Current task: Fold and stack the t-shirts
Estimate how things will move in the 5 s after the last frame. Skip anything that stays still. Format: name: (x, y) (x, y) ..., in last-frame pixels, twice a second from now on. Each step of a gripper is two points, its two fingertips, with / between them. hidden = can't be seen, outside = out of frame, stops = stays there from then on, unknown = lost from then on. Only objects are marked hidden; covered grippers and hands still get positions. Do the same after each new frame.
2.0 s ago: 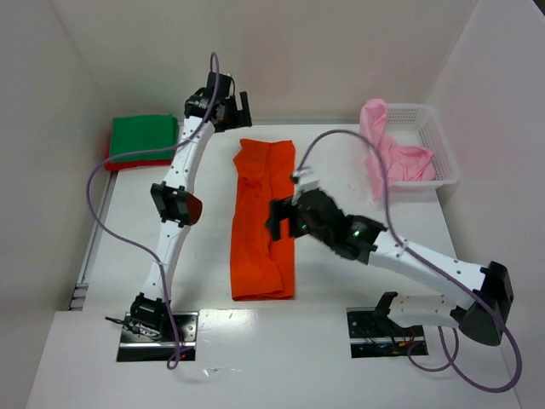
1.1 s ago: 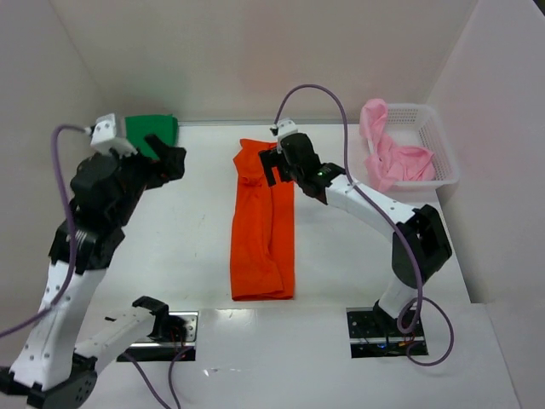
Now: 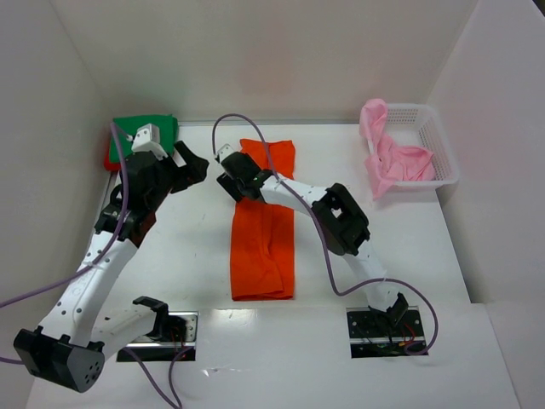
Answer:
robot's left gripper: (181, 170)/(206, 161) (183, 172)/(208, 162) (188, 172)/(213, 163) (224, 189)/(244, 184) (237, 192)/(255, 190) (243, 199)/(260, 197) (242, 203)/(258, 201) (245, 210)/(257, 209) (245, 212)/(256, 211) stops
robot's right gripper: (239, 191)/(254, 176) (251, 180)/(258, 174) (261, 173)/(262, 173) (276, 171)/(278, 170) (280, 173)/(289, 172) (265, 152)/(286, 149) (253, 162)/(270, 156) (260, 152)/(261, 152) (257, 156)/(270, 152) (257, 158)/(263, 155) (266, 156)/(266, 156)

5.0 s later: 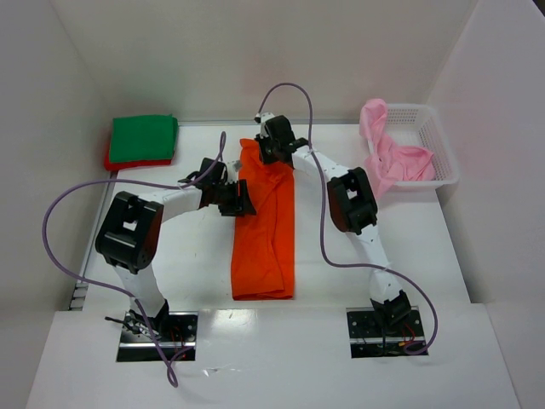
robot's left gripper: (245, 215)/(256, 213) (244, 219)/(256, 217) (245, 219)/(257, 217) (239, 219)/(256, 217) (240, 229)/(260, 228) (226, 250)/(248, 244) (225, 268)/(246, 261) (227, 283)/(248, 277) (230, 286)/(251, 280) (231, 290)/(248, 283) (230, 294)/(245, 286)
robot's right gripper: (261, 159)/(261, 159) (286, 154)/(286, 154) (282, 156)/(295, 154) (290, 151)/(290, 151) (292, 183)/(296, 183) (276, 226)/(299, 228) (289, 267)/(311, 275) (285, 286)/(302, 292) (287, 286)/(298, 290) (284, 290)/(293, 293) (287, 290)/(291, 291)

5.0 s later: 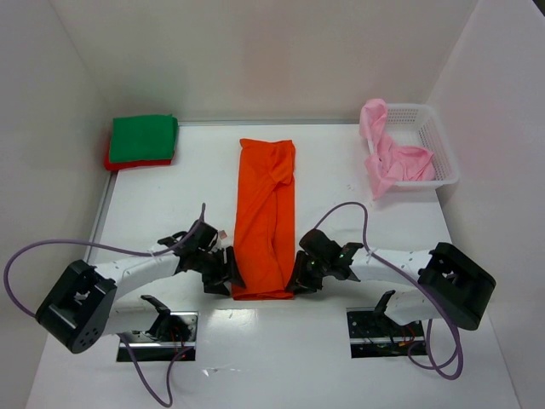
orange t-shirt: (264, 222) (264, 222) (264, 220) (265, 206) (268, 193) (269, 189) (267, 185) (269, 180) stops
robot's left gripper: (230, 294)/(245, 286) (232, 291)/(239, 288) (234, 284)/(234, 284) (238, 257)/(238, 257) (243, 214)/(243, 214) (241, 199)/(241, 199) (242, 196)/(242, 196) (242, 179)/(242, 179) (239, 181)/(247, 178) (224, 163)/(238, 157) (257, 193)/(259, 193)
robot's right gripper: (286, 290)/(291, 292) (288, 290)/(290, 290) (289, 286)/(289, 286) (290, 251)/(290, 251) (301, 214)/(301, 214) (296, 196)/(296, 196) (294, 195)/(294, 195) (298, 181)/(298, 181) (295, 175)/(300, 178) (299, 154)/(304, 156) (281, 183)/(281, 183)

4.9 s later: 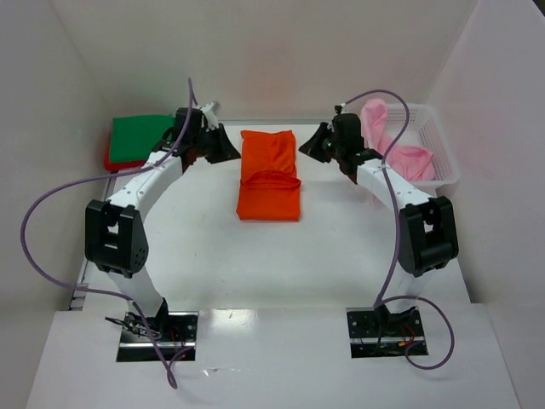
robot's left gripper: (240, 157)/(241, 157) (255, 201)/(258, 201) (253, 194)/(258, 194) (250, 181)/(259, 179) (242, 174)/(262, 171) (223, 165)/(247, 163) (219, 217)/(241, 214) (227, 217)/(244, 214) (235, 213)/(244, 211) (241, 214)/(241, 214) (241, 221)/(241, 221)
robot's right gripper: (299, 150)/(299, 150) (285, 195)/(286, 195) (286, 196)/(287, 196) (286, 177)/(287, 177) (292, 168)/(297, 170) (297, 147)/(320, 155) (283, 204)/(306, 210) (286, 211)/(300, 216) (290, 215)/(292, 216) (291, 216)/(291, 216) (299, 221)/(299, 221)

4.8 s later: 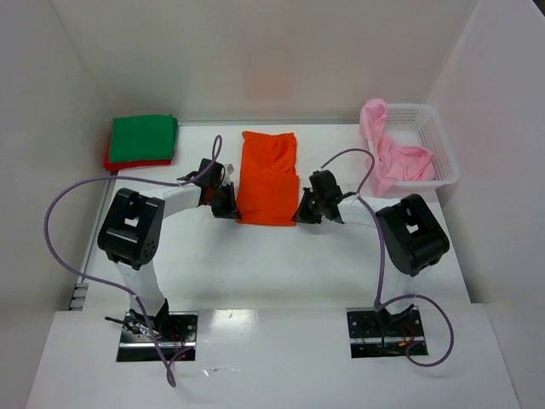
orange t-shirt: (268, 180) (267, 185) (266, 190) (265, 191) (264, 183) (264, 182) (264, 182) (264, 181) (263, 179) (264, 174) (264, 165)
robot's left gripper: (240, 217)/(240, 217) (241, 219)/(241, 219) (239, 202)/(239, 202) (236, 190)/(236, 190) (229, 181)/(233, 178) (218, 174)/(230, 164) (229, 176)/(237, 172) (234, 171)/(239, 167) (236, 161)/(236, 161) (236, 156)/(236, 156) (237, 136)/(237, 136)
robot's right gripper: (293, 219)/(293, 219) (301, 219)/(301, 219) (298, 189)/(298, 189) (290, 172)/(290, 172) (282, 157)/(283, 158) (272, 136)/(285, 141) (280, 155)/(291, 159) (275, 157)/(285, 160) (276, 153)/(276, 153) (280, 144)/(280, 144) (288, 140)/(289, 140)

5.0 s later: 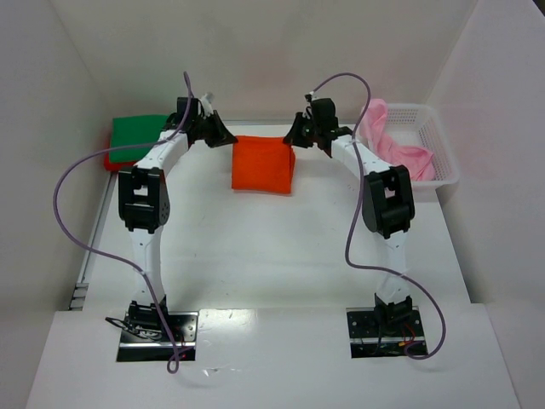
orange t-shirt: (263, 164) (262, 164) (261, 164) (261, 163) (261, 163) (261, 163) (261, 163) (265, 165) (270, 167) stops
robot's left gripper: (236, 141)/(236, 141) (236, 151)/(241, 148) (234, 145)/(244, 141) (232, 144)/(245, 141) (233, 146)/(248, 145) (235, 147)/(250, 146) (236, 147)/(250, 146) (236, 148)/(250, 147) (236, 149)/(251, 148) (235, 150)/(251, 149) (219, 130)/(240, 131)
robot's right gripper: (285, 141)/(285, 141) (293, 151)/(294, 152) (290, 151)/(297, 154) (287, 140)/(297, 143) (281, 145)/(292, 149) (278, 152)/(286, 154) (281, 152)/(281, 152) (287, 146)/(287, 146) (295, 164)/(295, 164) (296, 162)/(305, 165) (295, 148)/(317, 155)

